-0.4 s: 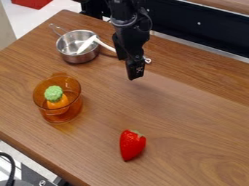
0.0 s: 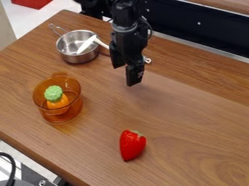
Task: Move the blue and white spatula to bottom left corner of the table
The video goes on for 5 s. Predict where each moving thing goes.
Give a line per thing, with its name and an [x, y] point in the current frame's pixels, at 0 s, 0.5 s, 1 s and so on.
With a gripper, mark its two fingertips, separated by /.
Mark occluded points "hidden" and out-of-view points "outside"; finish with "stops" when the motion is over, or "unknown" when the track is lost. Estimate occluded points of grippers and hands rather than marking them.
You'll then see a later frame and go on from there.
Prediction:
blue and white spatula: [113, 50] [113, 50] [113, 50] [113, 50] [113, 50] [113, 50] [113, 51] [109, 50] [100, 31] [108, 23] [128, 34]
black robot gripper: [132, 85]/[117, 67] [136, 70]/[116, 63] [139, 55]/[115, 59] [139, 50]/[118, 59] [138, 52]/[123, 61] [136, 54]/[128, 63] [136, 58]/[133, 66] [133, 57]/[131, 65] [126, 40]/[123, 47] [133, 39]/[126, 43] [140, 57]/[126, 58]

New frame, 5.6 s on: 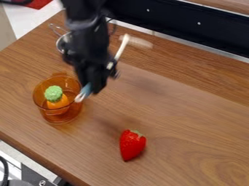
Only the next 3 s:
blue and white spatula: [113, 65] [113, 103] [111, 110] [110, 113] [109, 114] stops
black robot gripper: [96, 92]/[85, 88] [89, 133]/[80, 126] [91, 142]/[81, 135] [93, 144]/[82, 137] [98, 134]/[81, 125] [104, 120]/[80, 110] [107, 112]/[79, 101]

